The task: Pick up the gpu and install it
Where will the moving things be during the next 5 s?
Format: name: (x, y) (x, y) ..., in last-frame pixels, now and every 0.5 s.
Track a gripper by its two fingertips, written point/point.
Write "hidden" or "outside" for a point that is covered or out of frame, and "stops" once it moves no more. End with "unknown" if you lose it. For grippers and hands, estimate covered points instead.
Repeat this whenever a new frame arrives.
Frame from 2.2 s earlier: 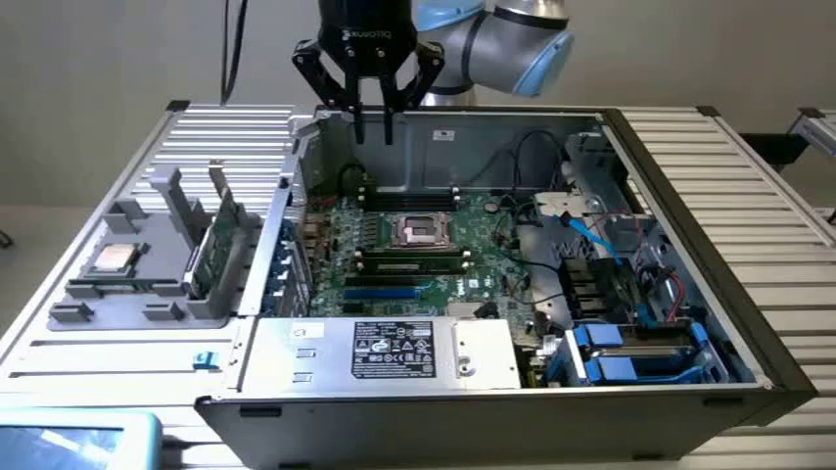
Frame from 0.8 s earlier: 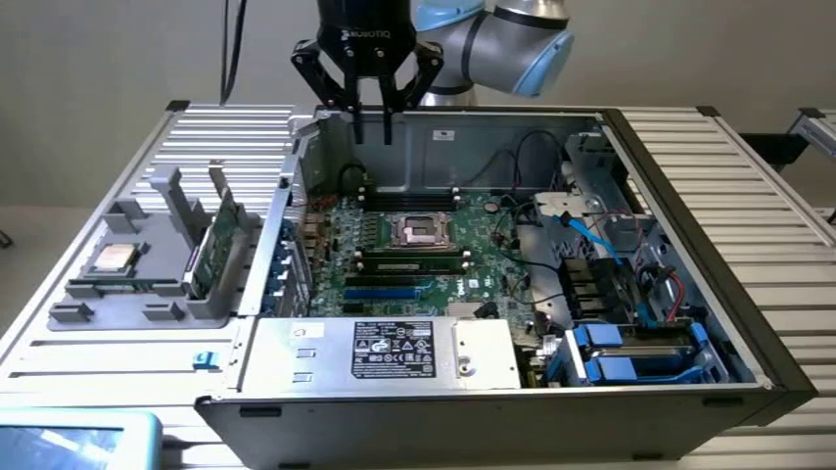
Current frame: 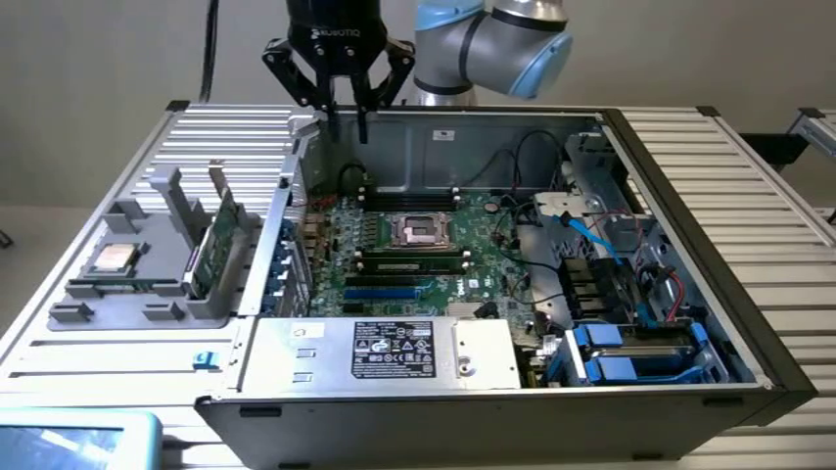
black two-finger gripper: (334, 142)/(363, 144) (313, 140)/(342, 143) (291, 139)/(320, 141) (269, 138)/(298, 140) (247, 137)/(275, 139) (224, 136)/(253, 138) (202, 135)/(230, 137) (187, 134)/(216, 137) (174, 134)/(204, 137) (162, 134)/(191, 136) (149, 133)/(179, 136)

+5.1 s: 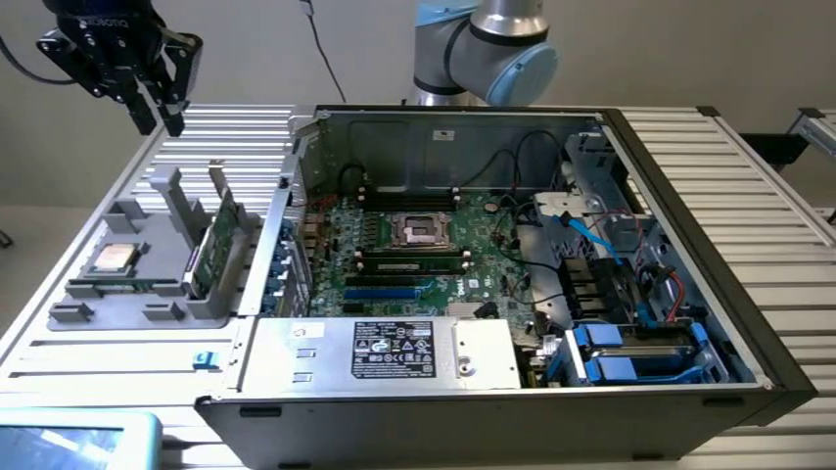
black two-finger gripper: (146, 133)/(176, 136) (146, 139)/(176, 141) (146, 145)/(175, 147) (145, 151)/(174, 152) (145, 157)/(174, 158) (147, 164)/(176, 166) (150, 172)/(178, 174) (152, 180)/(181, 181) (154, 188)/(183, 189) (157, 194)/(185, 195) (158, 200)/(189, 201)

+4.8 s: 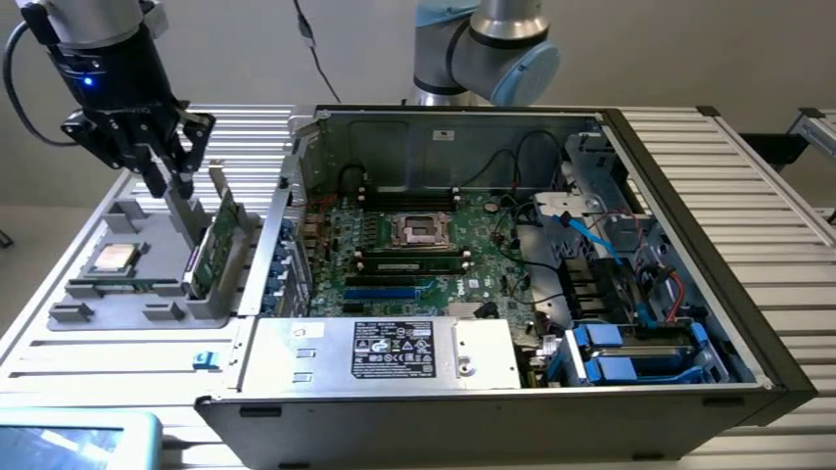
black two-finger gripper: (158, 197)/(187, 198) (159, 204)/(192, 205) (161, 209)/(196, 210) (168, 218)/(202, 219) (173, 223)/(207, 224) (177, 228)/(211, 229) (180, 233)/(214, 234) (181, 236)/(215, 238) (182, 240)/(216, 242) stops

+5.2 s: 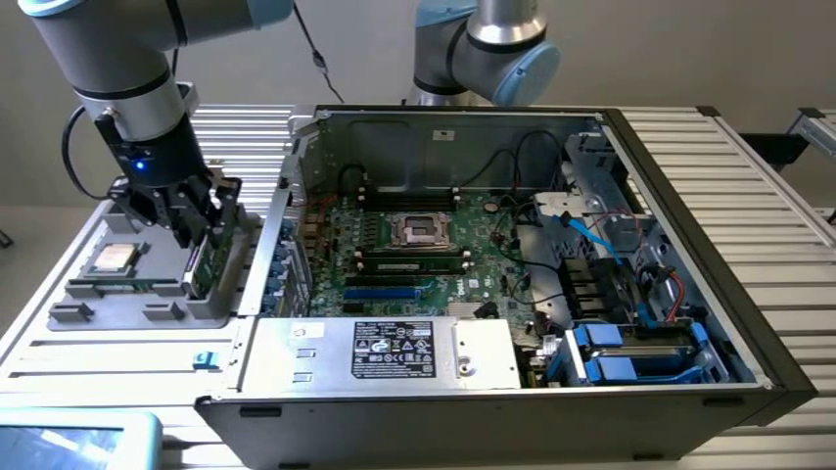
green graphics card: (213, 244) (213, 244) (213, 244) (213, 244) (212, 244) (211, 244) (210, 244) (210, 243) (208, 240) (204, 231) (199, 221)
black two-finger gripper: (184, 247)/(218, 248) (188, 247)/(215, 248) (191, 248)/(214, 249) (191, 248)/(214, 249) (192, 248)/(214, 250) (194, 249)/(212, 250) (195, 249)/(212, 251) (194, 247)/(211, 249) (192, 243)/(209, 244) (188, 233)/(205, 235) (182, 222)/(199, 224)

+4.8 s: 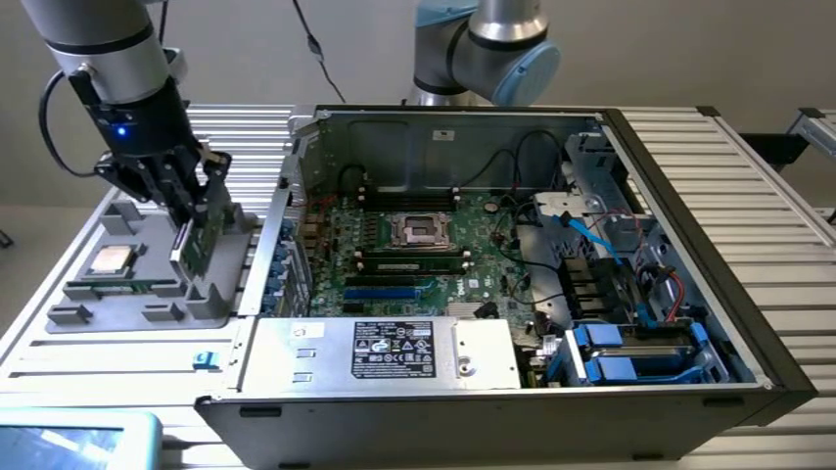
green graphics card: (201, 226) (195, 214) (187, 200) (179, 184) (170, 168) (161, 151) (150, 132) (140, 111) (133, 99) stops
black two-finger gripper: (184, 227)/(201, 228) (178, 215)/(195, 216) (169, 200)/(187, 201) (159, 183)/(178, 184) (150, 165)/(168, 166) (140, 146)/(158, 148) (129, 125)/(149, 127) (118, 103)/(138, 105) (111, 90)/(132, 91) stops

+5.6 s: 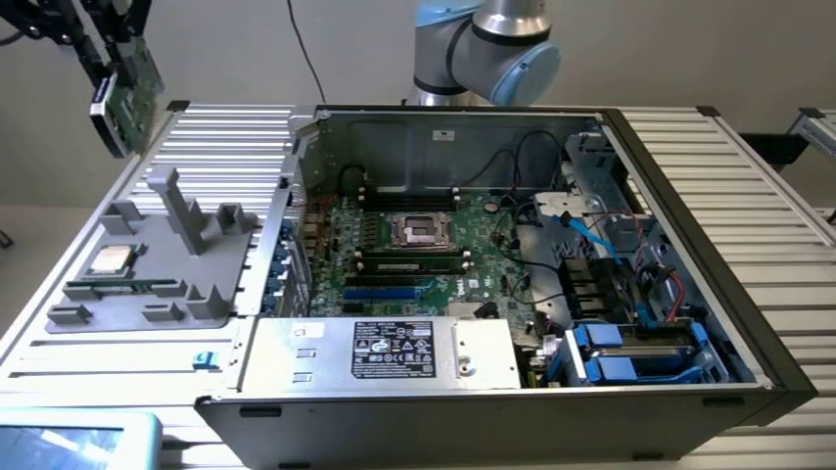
green graphics card: (127, 97) (125, 97) (123, 97) (121, 97) (119, 97) (117, 97) (115, 97) stops

